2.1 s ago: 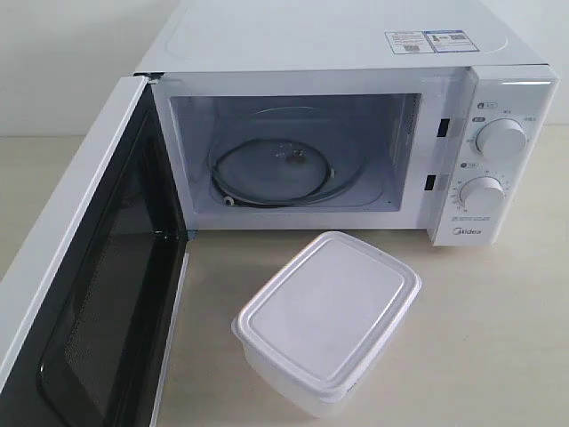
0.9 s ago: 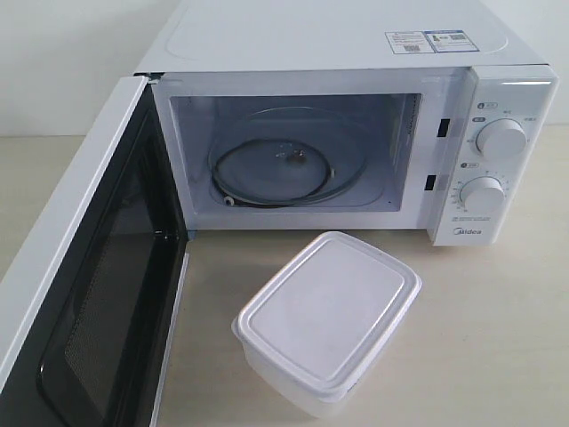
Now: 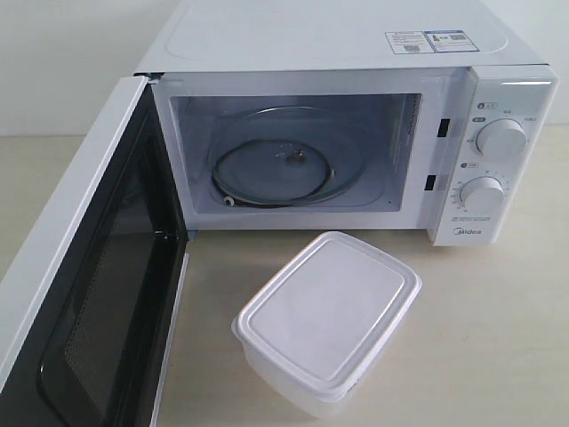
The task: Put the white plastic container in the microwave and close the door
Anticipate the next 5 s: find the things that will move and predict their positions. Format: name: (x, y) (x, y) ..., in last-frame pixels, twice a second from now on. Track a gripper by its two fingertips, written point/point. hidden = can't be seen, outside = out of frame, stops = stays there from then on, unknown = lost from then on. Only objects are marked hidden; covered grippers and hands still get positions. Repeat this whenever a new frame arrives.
white plastic container: (326, 322) (326, 322) (326, 322) (326, 322) (326, 322) (326, 322) (326, 322) (325, 321) (324, 320) (305, 323) (281, 325)
robot's right gripper: outside outside outside (450, 242)/(450, 242) (407, 281)/(407, 282) (409, 345)/(409, 345) (390, 332)/(413, 362) (370, 318)/(393, 348) (367, 312)/(389, 343) (364, 319)/(380, 340) (356, 327)/(361, 332)

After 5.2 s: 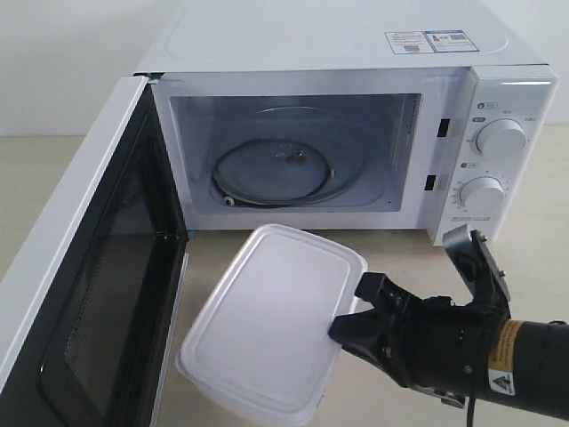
white plastic container: (272, 326) (303, 252) (296, 197) (283, 152) (270, 152) (268, 153) (268, 153) (268, 148) stops
robot's right gripper: (335, 327)/(339, 332) (344, 278)/(347, 284) (322, 223)/(324, 229) (312, 155)/(314, 162) (283, 140)/(290, 166) (304, 177)/(305, 178) (239, 224)/(239, 224) (228, 191)/(228, 191) (330, 202)/(330, 202) (378, 129)/(378, 129) outside

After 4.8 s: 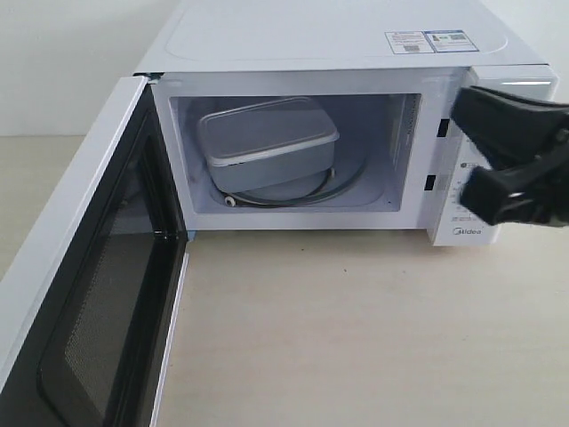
white microwave door: (93, 285) (93, 285) (93, 285) (93, 285) (93, 285) (93, 285) (93, 285) (93, 285) (93, 285) (93, 285) (122, 286)
robot's right gripper: (471, 103)/(471, 103) outside outside outside outside outside outside stops

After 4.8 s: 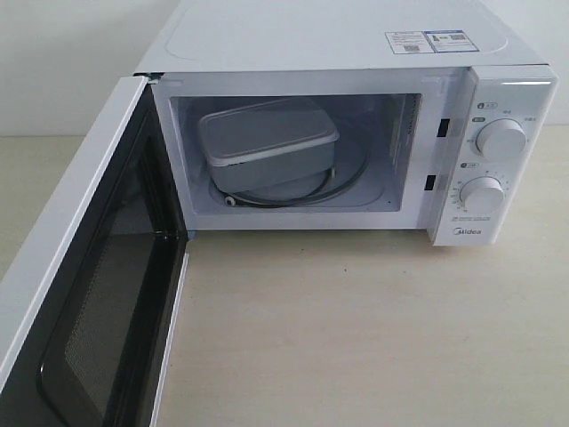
white microwave door: (93, 285) (165, 289) (300, 221) (302, 204) (304, 188) (305, 174) (305, 174) (305, 174) (302, 167) (300, 161) (300, 161)
robot's left gripper: outside (111, 237)/(113, 237) (123, 207)/(125, 208) (132, 182)/(134, 182) (197, 189)/(199, 190) (208, 193)/(210, 193) (173, 182)/(176, 182) stops
robot's right gripper: outside outside outside outside outside (525, 134)/(525, 134) (463, 119)/(464, 119) (389, 122)/(389, 122) (400, 109)/(400, 109) (401, 104)/(401, 104) (420, 121)/(421, 121)

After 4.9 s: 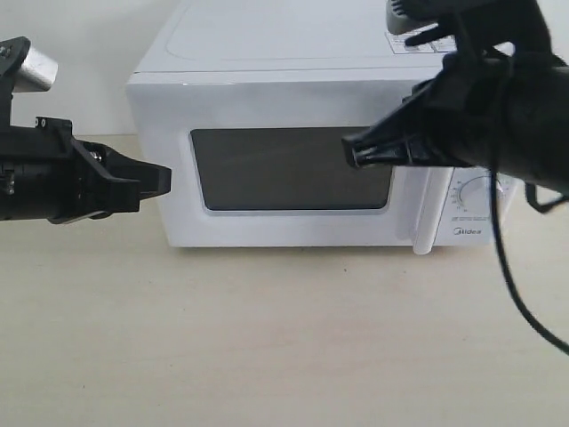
robot's right gripper: (416, 106)/(416, 106) (491, 49)/(492, 48) outside outside outside outside outside outside outside outside outside

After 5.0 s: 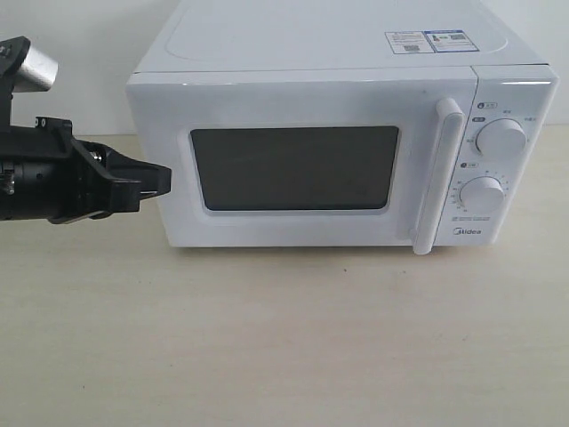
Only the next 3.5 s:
robot's left gripper: (170, 179)/(172, 179) (47, 63)/(51, 64) outside outside outside outside outside outside

